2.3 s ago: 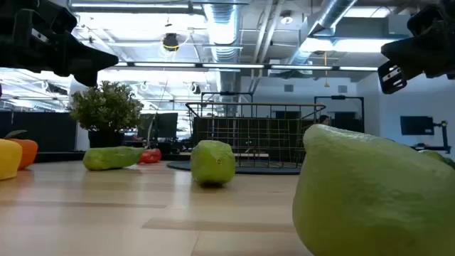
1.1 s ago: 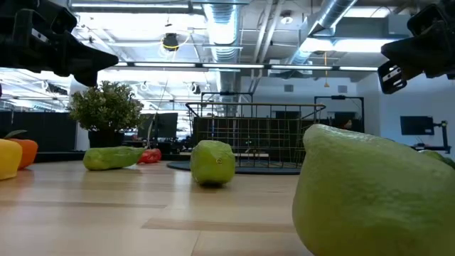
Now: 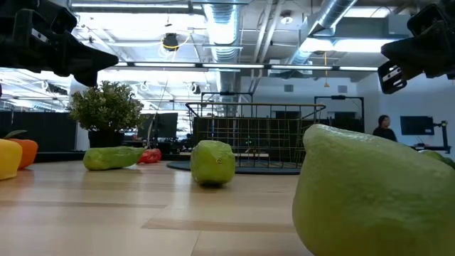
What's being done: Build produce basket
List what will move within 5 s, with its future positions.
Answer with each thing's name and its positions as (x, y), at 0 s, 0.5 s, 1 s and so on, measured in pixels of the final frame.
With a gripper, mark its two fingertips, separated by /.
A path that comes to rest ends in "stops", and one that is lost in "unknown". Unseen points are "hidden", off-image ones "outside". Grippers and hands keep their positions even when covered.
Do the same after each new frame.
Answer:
robot's left gripper: (116, 61)/(116, 61) (116, 61)/(116, 61) (117, 58)/(117, 58) (123, 65)/(123, 65) (124, 68)/(124, 68) (124, 69)/(124, 69) (113, 6)/(113, 6) (120, 27)/(120, 27) (121, 30)/(119, 21) (119, 23)/(114, 6) (114, 12)/outside
robot's right gripper: (380, 57)/(376, 60) (380, 57)/(376, 60) outside outside outside outside outside outside outside outside outside

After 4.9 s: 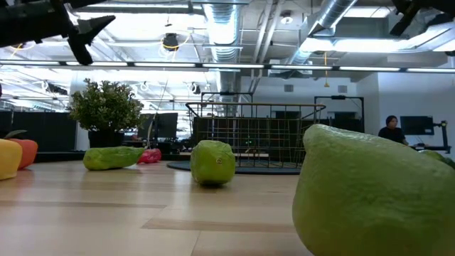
robot's left gripper: (115, 14)/outside (117, 14)/outside (107, 52)/(108, 39) (129, 50)/(131, 36) (117, 70)/(122, 62) (112, 90)/(118, 85) (114, 90)/(121, 85) (114, 90)/(121, 85) (117, 89)/(125, 84) (125, 87)/(133, 82) (126, 76)/(134, 70)
robot's right gripper: outside outside outside outside outside outside outside outside outside outside outside/(364, 3)

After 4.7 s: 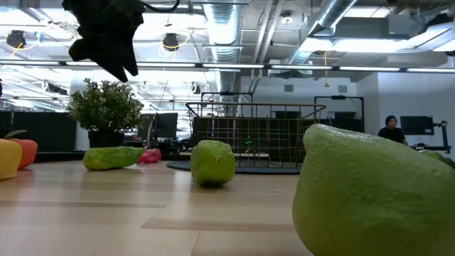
dark green cucumber: (432, 162) (432, 162) (432, 162) (432, 162) (432, 162) (435, 162) (435, 162) (435, 162) (437, 162) (442, 161) (447, 158)
robot's right gripper: outside (386, 15)/(392, 38) (444, 66)/(449, 81) (451, 121)/(436, 124) (423, 137)/(407, 135) (442, 156)/(418, 153) (436, 150)/(409, 148) (428, 137)/(400, 138) (438, 154)/(407, 153) (446, 165)/(413, 163) (427, 164)/(422, 163)

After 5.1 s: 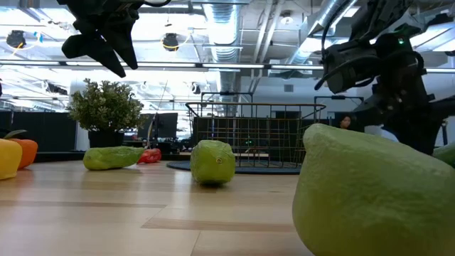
dark green cucumber: (448, 157) (396, 123) (320, 48) (268, 14) (252, 39) (240, 89) (261, 103) (260, 102) (265, 108) (273, 122) (277, 137)
robot's right gripper: (428, 161)/(424, 160) (367, 116)/(365, 116) (294, 27)/(293, 29) outside (240, 17)/(241, 18) (224, 70)/(225, 71) (240, 87)/(241, 87) (240, 87)/(241, 87) (242, 88)/(243, 88) (253, 109)/(254, 109) (250, 124)/(251, 124)

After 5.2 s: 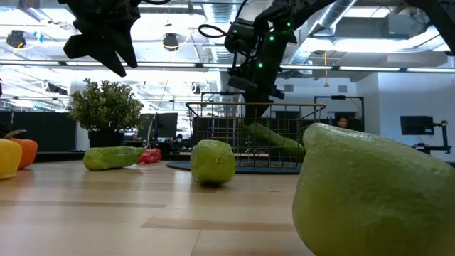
dark green cucumber: (275, 139) (277, 140) (274, 139) (273, 145) (272, 150) (272, 154) stops
robot's left gripper: (126, 76)/(135, 69) (125, 76)/(134, 68) (125, 76)/(134, 68) (125, 76)/(134, 69) (125, 76)/(134, 68) (125, 76)/(134, 68) (125, 76)/(133, 68) (124, 76)/(130, 69) (104, 84)/(110, 78) (96, 125)/(107, 124) (106, 153)/(120, 153)
robot's right gripper: (247, 122)/(248, 122) (250, 124)/(252, 124) (247, 123)/(249, 123) (246, 132)/(247, 132) (242, 147)/(245, 147) (241, 141)/(248, 141) (225, 92)/(231, 95) (228, 21)/(234, 30) outside outside outside

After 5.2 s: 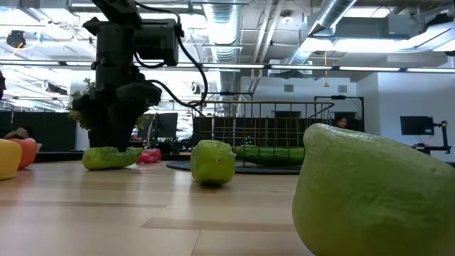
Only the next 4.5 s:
light green bumpy gourd: (112, 158) (111, 158) (111, 158) (117, 158) (124, 158) (153, 113) (186, 31) (207, 40) (238, 85) (254, 121)
robot's left gripper: (105, 156)/(119, 157) (127, 123)/(141, 123) (107, 141)/(121, 143) (98, 157)/(114, 159) (108, 160)/(118, 160) (141, 113)/(144, 112) (179, 26)/(181, 23) (204, 43)/(206, 41) (228, 94)/(230, 93) (243, 134)/(244, 134)

